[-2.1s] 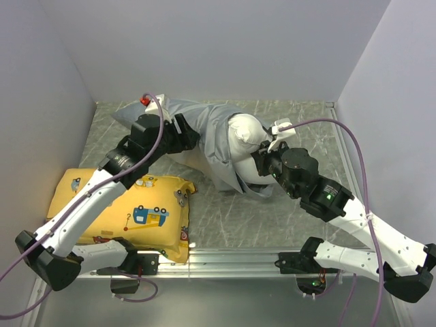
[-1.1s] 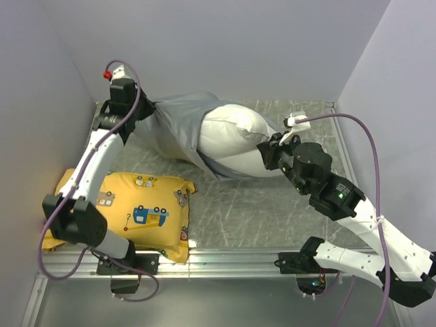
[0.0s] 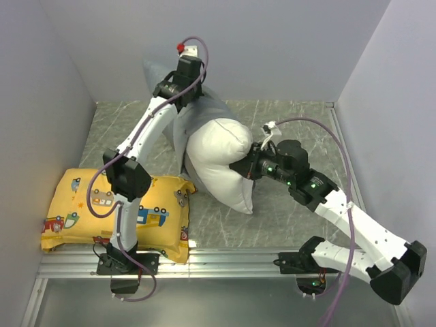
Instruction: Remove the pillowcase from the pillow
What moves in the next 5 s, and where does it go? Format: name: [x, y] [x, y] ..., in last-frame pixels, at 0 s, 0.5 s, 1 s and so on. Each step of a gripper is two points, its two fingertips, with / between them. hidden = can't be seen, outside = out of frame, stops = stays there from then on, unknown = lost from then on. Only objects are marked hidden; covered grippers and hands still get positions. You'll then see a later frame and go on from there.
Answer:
grey pillowcase: [189, 118] [201, 123] [217, 110] [218, 104] [215, 102] [215, 102] [214, 105] [208, 123] [207, 123] [209, 123] [214, 124]
white pillow: [208, 146] [228, 140] [241, 131] [244, 129] [245, 129] [245, 129] [245, 128] [243, 138] [240, 140] [241, 141] [245, 143]
robot's left gripper: [194, 90]/[194, 90] [203, 101]/[213, 101] [179, 85]/[203, 82] [214, 156]/[231, 157] [231, 156]/[231, 156] [225, 154]/[225, 154] [207, 145]/[207, 145] [197, 140]/[197, 140] [214, 151]/[214, 151] [213, 150]/[228, 148] [176, 154]/[194, 147]
robot's right gripper: [231, 164]/[232, 164] [271, 161]/[272, 162] [282, 152]/[283, 153] [283, 154]/[288, 159] [266, 160]/[282, 163] [242, 171]/[264, 169] [262, 163]/[262, 163] [276, 160]/[276, 160] [258, 155]/[281, 156] [258, 155]/[258, 155] [259, 154]/[259, 154]

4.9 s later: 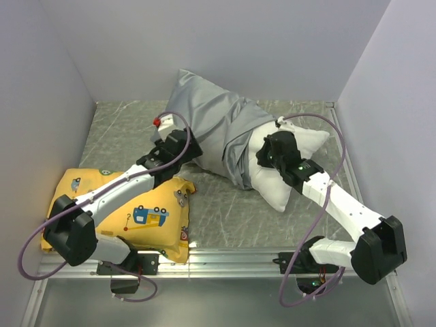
grey pillowcase: [214, 124] [215, 125] [215, 130] [199, 143] [194, 142] [192, 141] [189, 140] [187, 138] [185, 139] [176, 144] [170, 146]
white pillow: [245, 142] [246, 144] [246, 147] [231, 158] [225, 162] [221, 162] [218, 162] [215, 162] [214, 158] [212, 155] [211, 151]
robot's left gripper: [180, 153]/[198, 146] [185, 147]/[195, 144] [162, 137]/[162, 137] [140, 135]/[140, 135] [139, 111]/[152, 100] [184, 106]/[201, 105] [187, 104]/[204, 108] [197, 107]/[205, 110] [181, 100]/[181, 100] [149, 105]/[149, 105] [161, 98]/[161, 98]
robot's right gripper: [259, 154]/[259, 154] [260, 154]/[260, 154] [267, 153]/[267, 153] [273, 154]/[273, 154] [235, 182]/[235, 182] [221, 182]/[221, 182] [219, 180]/[219, 180] [219, 180]/[219, 180] [227, 177]/[227, 177] [243, 175]/[244, 175] [227, 191]/[248, 188]

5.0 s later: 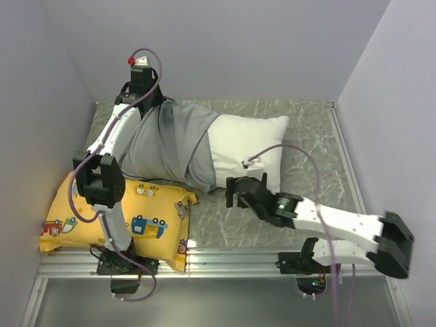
grey pillowcase: [170, 146] [172, 143] [179, 132] [206, 121] [210, 116] [194, 111] [199, 121] [199, 122] [201, 124] [207, 123] [212, 124]
white pillow: [211, 151] [211, 147] [216, 140] [236, 144] [241, 145] [239, 144] [243, 154] [247, 153] [249, 148] [254, 152] [256, 160]
robot's left gripper: [161, 98]/[161, 98] [168, 98]/[171, 97] [163, 83]/[182, 79] [180, 111]/[199, 110] [205, 132]/[206, 132] [145, 115]/[145, 115] [179, 118]/[179, 118] [180, 115]/[180, 115] [182, 110]/[195, 107] [187, 138]/[205, 135] [182, 129]/[182, 129]
robot's right gripper: [227, 193]/[249, 189] [236, 181]/[236, 181] [236, 140]/[236, 140] [272, 140]/[272, 140] [271, 136]/[271, 136] [291, 134]/[291, 134] [250, 145]/[272, 146] [225, 177]/[247, 168] [245, 154]/[245, 154] [245, 144]/[245, 144] [259, 149]/[259, 149]

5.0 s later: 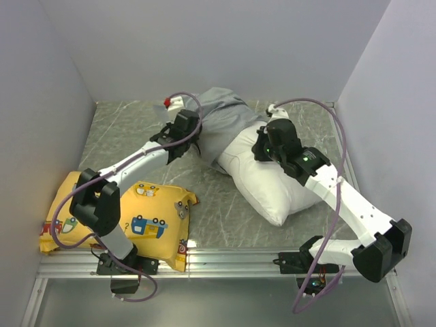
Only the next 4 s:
grey pillowcase: [215, 124] [179, 126] [185, 128] [188, 125] [183, 128] [174, 136] [174, 140] [174, 144] [174, 146]
white pillow: [258, 160] [240, 159] [244, 173] [247, 171] [262, 164] [289, 155] [278, 157] [267, 159] [260, 161]
robot's left gripper: [188, 133]/[188, 133] [142, 130]/[142, 130] [156, 138]/[156, 138] [157, 136]/[157, 136] [149, 120]/[149, 120] [136, 121]/[136, 121] [165, 144]/[166, 143] [167, 146]/[180, 137] [139, 131]/[159, 121]
robot's right gripper: [254, 148]/[254, 148] [265, 147]/[265, 147] [224, 157]/[245, 149] [189, 182]/[205, 167] [223, 159]/[223, 159] [262, 150]/[262, 150] [263, 114]/[263, 114] [220, 144]/[221, 144] [213, 142]/[233, 139]

